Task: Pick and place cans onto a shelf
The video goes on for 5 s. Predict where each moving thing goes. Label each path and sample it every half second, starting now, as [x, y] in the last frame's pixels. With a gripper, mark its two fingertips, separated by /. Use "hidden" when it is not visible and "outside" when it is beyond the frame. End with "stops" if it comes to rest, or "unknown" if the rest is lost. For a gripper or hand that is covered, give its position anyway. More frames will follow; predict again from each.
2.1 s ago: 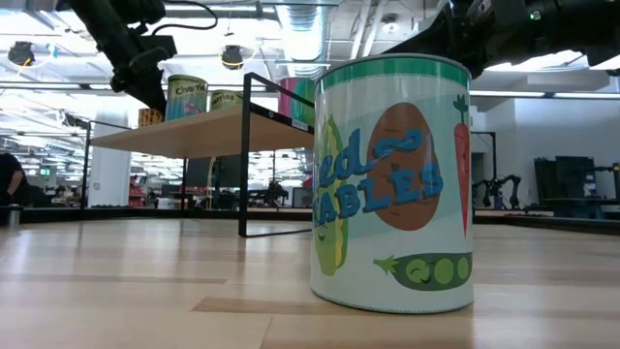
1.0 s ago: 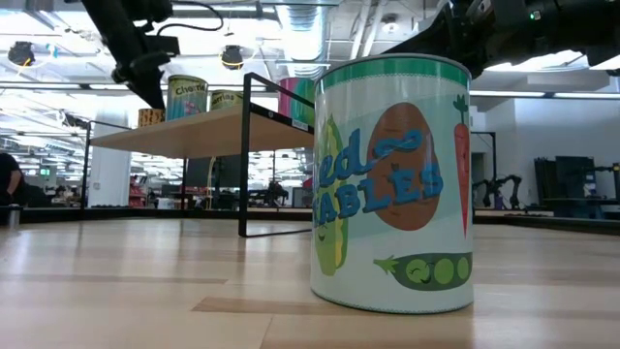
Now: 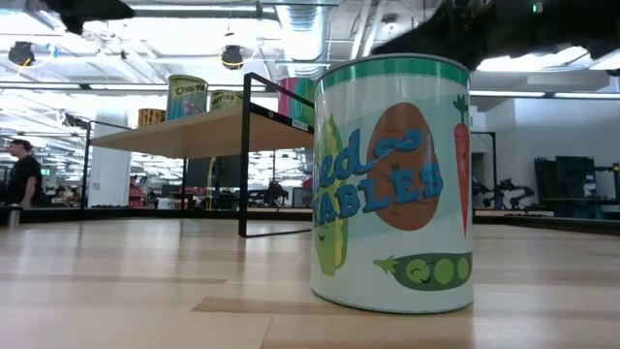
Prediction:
short teal can: hidden hidden hidden hidden hidden hidden hidden [375, 19] [230, 21] [227, 84] [225, 94]
robot's left gripper: [138, 19]/[138, 19] [135, 15]/[135, 15] [147, 22]/[147, 22] [154, 24]/[154, 24] [153, 12]/[153, 12] [153, 17]/[153, 17] [155, 20]/[155, 20] [154, 8]/[154, 8] [155, 11]/[155, 11] [155, 16]/[155, 16] [156, 18]/[156, 18]
robot's right gripper: [377, 54]/[377, 55] [386, 44]/[386, 45] [546, 80]/[545, 82] outside outside outside outside outside outside [231, 85]/[231, 85] [231, 89]/[232, 89]

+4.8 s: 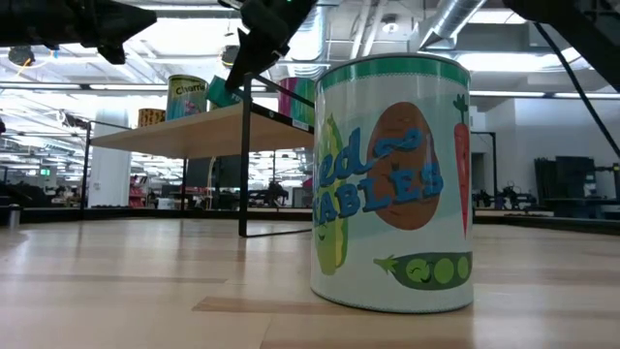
robot's left gripper: [156, 18]/[156, 18] [156, 18]/[156, 18] [156, 18]/[156, 18] [156, 18]/[156, 18] [156, 18]/[156, 18] [156, 20]/[156, 20] [156, 20]/[156, 20] [156, 23]/[156, 23] [157, 28]/[157, 28] [157, 35]/[157, 35] [157, 36]/[157, 36]
robot's right gripper: [229, 87]/[230, 87] [231, 89]/[232, 89] [221, 86]/[223, 86] [221, 88]/[224, 88] [219, 93]/[222, 93] [237, 93]/[238, 93] [231, 105]/[231, 105] [203, 7]/[203, 7] [257, 48]/[257, 48] [428, 52]/[426, 59] [397, 63]/[406, 88]

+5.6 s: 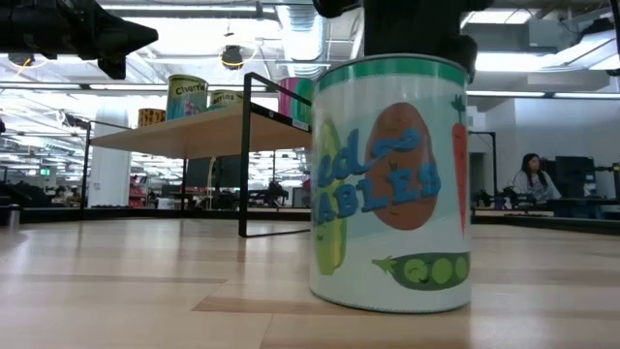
mixed vegetables can: [390, 183] [356, 182] [200, 2] [249, 50] [257, 73] [253, 79] [252, 80] [256, 83] [256, 83] [256, 83] [249, 84]
robot's right gripper: [380, 121]/[393, 140] [364, 126]/[365, 128] outside [277, 44]/[278, 45] [281, 63]/[282, 64] [276, 75]/[283, 79] [271, 71]/[281, 78] [266, 60]/[275, 65] [258, 56]/[259, 57] [257, 56]/[257, 57] [253, 72]/[253, 72]

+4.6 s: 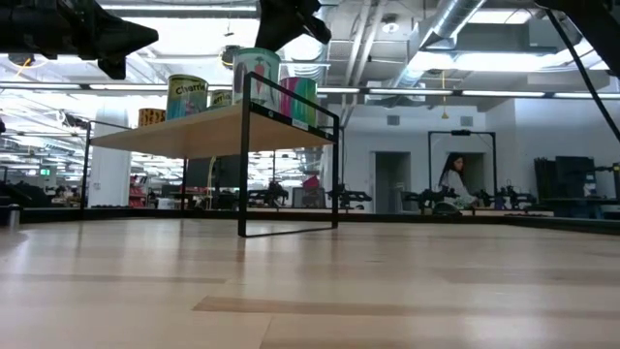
robot's right gripper: [257, 57]/[258, 57] [252, 72]/[253, 73] [255, 75]/[256, 76] [258, 79]/[259, 79] [259, 80]/[260, 80] [265, 75]/[266, 75] [260, 71]/[261, 71] [267, 41]/[270, 43] outside [272, 16]/[272, 16] [363, 16]/[363, 17]

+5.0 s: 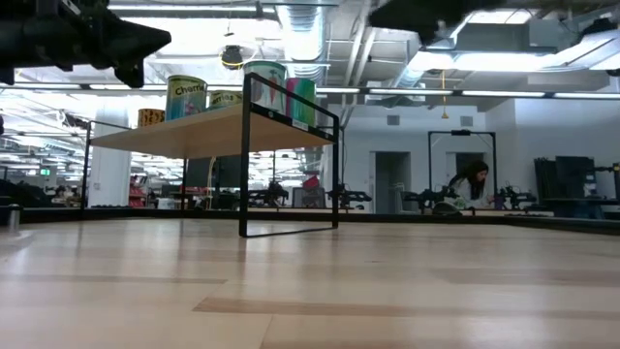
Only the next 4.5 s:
robot's left gripper: [168, 35]/[168, 35] [166, 40]/[166, 40] [153, 55]/[153, 55] [169, 84]/[169, 84] [170, 93]/[170, 93] stops
robot's right gripper: [363, 16]/[363, 17] [461, 23]/[460, 24] [494, 43]/[494, 43] [472, 98]/[472, 98] [471, 106]/[471, 107] stops

